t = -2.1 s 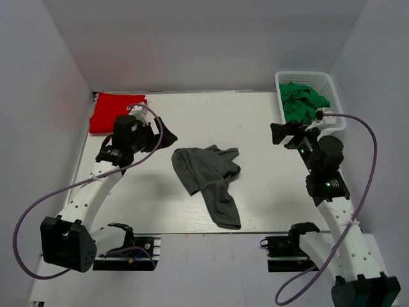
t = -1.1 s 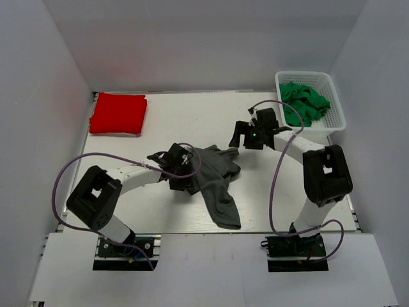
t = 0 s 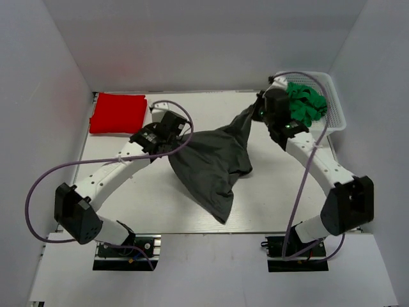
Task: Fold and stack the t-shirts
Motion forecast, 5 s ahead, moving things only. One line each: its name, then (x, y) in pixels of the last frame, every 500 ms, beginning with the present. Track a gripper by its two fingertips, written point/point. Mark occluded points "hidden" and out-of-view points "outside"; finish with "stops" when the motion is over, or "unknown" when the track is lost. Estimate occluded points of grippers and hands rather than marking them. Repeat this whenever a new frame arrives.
dark grey t-shirt: (214, 160) (217, 118) (235, 109) (249, 148) (236, 169) (220, 172) (217, 152) stops
robot's left gripper: (166, 143)/(166, 143) (128, 104)/(128, 104) (112, 89)/(112, 89) (103, 110)/(103, 110) (129, 108)/(129, 108) (157, 117)/(157, 117) (156, 104)/(156, 104) (151, 96)/(170, 91) (146, 98)/(166, 93) (154, 148)/(173, 143) (149, 173)/(168, 164)
robot's right gripper: (252, 107)/(252, 107) (308, 70)/(308, 70) (361, 55)/(361, 55) outside (345, 90)/(345, 90) (290, 108)/(290, 108) (278, 93)/(278, 93) (257, 79)/(265, 79) (248, 86)/(267, 85) (243, 156)/(260, 158) (248, 174)/(265, 180)

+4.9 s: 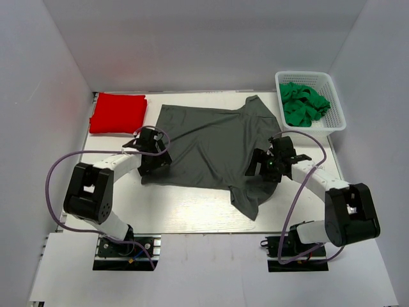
dark grey t-shirt: (216, 151) (215, 153) (215, 153) (215, 153) (215, 154) (215, 154) (213, 156) (212, 164) (211, 160) (211, 155) (212, 150)
robot's left gripper: (151, 172)/(169, 163) (143, 179)/(161, 169) (140, 169)/(158, 156) (133, 197)/(150, 183) (143, 189)/(143, 189) (146, 188)/(146, 188) (142, 194)/(142, 194) (136, 199)/(136, 199) (138, 185)/(138, 185) (142, 168)/(142, 168) (142, 159)/(142, 159)
robot's right gripper: (246, 174)/(263, 179) (255, 173)/(272, 179) (255, 161)/(273, 163) (246, 201)/(264, 204) (246, 207)/(265, 210) (249, 217)/(264, 221) (256, 215)/(256, 215) (256, 227)/(256, 227) (246, 194)/(246, 194) (256, 162)/(256, 162) (259, 146)/(259, 146)

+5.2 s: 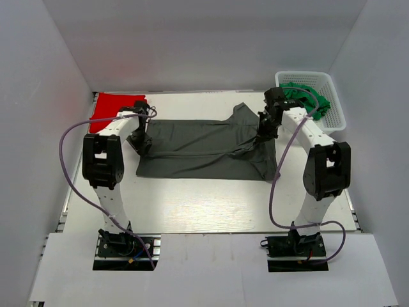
dark grey t-shirt: (212, 148) (212, 148) (212, 148) (212, 148) (212, 148) (211, 148) (211, 149) (211, 149) (210, 164) (211, 178) (211, 178)
robot's left gripper: (141, 156)/(146, 153) (134, 148)/(150, 137) (145, 163)/(162, 152) (147, 164)/(164, 154) (145, 165)/(162, 155) (144, 165)/(161, 155) (143, 165)/(161, 156) (145, 166)/(163, 156) (141, 179)/(159, 168) (134, 180)/(153, 168) (130, 155)/(149, 144)
robot's right gripper: (257, 141)/(257, 141) (249, 134)/(267, 135) (261, 162)/(274, 162) (269, 165)/(278, 165) (273, 170)/(273, 170) (277, 169)/(279, 169) (266, 160)/(283, 162) (247, 163)/(261, 168) (249, 174)/(263, 180) (255, 179)/(271, 186) (243, 175)/(259, 180)

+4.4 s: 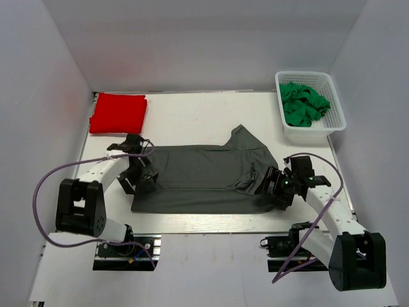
robot's left gripper: (136, 193)/(154, 181) (130, 152)/(148, 140) (129, 159)/(148, 149) (129, 162)/(148, 151) (130, 163)/(149, 152) (131, 162)/(149, 152) (131, 163)/(150, 153) (136, 155)/(154, 145) (145, 150)/(151, 147) (148, 148)/(150, 147) (137, 154)/(155, 145)
robot's right gripper: (255, 192)/(271, 200) (246, 172)/(262, 178) (238, 180)/(253, 185) (246, 179)/(246, 179) (235, 172)/(246, 176) (225, 166)/(240, 171) (228, 162)/(245, 166) (232, 125)/(250, 127) (229, 122)/(246, 122) (236, 125)/(242, 125) (245, 127)/(245, 127)

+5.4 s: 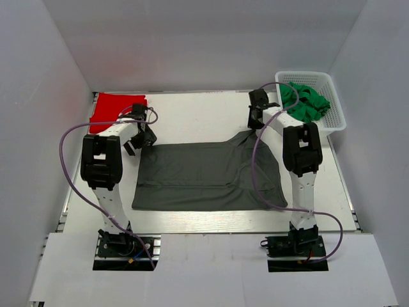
dark grey t-shirt: (212, 175) (213, 175) (213, 174) (212, 176) (211, 182) (211, 185) (211, 186) (211, 186) (208, 184) (201, 172) (203, 171)
robot's left gripper: (134, 154)/(151, 145) (140, 148)/(151, 142) (145, 145)/(145, 145) (142, 143)/(142, 143) (139, 156)/(139, 156) (140, 172)/(140, 172) (124, 183)/(140, 168) (141, 171)/(157, 157) (149, 185)/(165, 173) (162, 205)/(181, 195) (177, 212)/(198, 206)
robot's right gripper: (254, 127)/(254, 127) (254, 127)/(254, 127) (253, 127)/(253, 127) (261, 129)/(261, 129) (268, 155)/(268, 155) (265, 185)/(265, 185) (254, 194)/(271, 199) (249, 180)/(266, 186) (247, 176)/(264, 183) (227, 134)/(242, 140) (222, 125)/(237, 129)

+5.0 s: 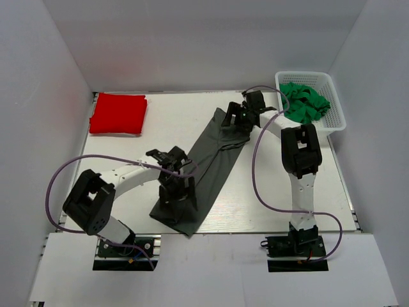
dark grey t-shirt: (203, 171) (204, 171) (204, 171) (211, 160) (223, 140) stops
robot's left gripper: (175, 215)/(197, 209) (160, 158)/(183, 151) (147, 181)/(170, 175) (152, 178)/(175, 172) (166, 171)/(188, 168) (190, 152)/(204, 152) (195, 149)/(202, 148) (202, 148)/(202, 148) (197, 158)/(197, 158) (196, 167)/(196, 167) (195, 165)/(195, 165)
robot's right gripper: (222, 125)/(237, 129) (215, 126)/(233, 127) (214, 139)/(232, 141) (216, 139)/(233, 141) (223, 114)/(239, 111) (236, 103)/(256, 102) (251, 120)/(272, 122) (254, 125)/(274, 128) (252, 132)/(272, 135) (248, 144)/(267, 147) (238, 156)/(254, 157)

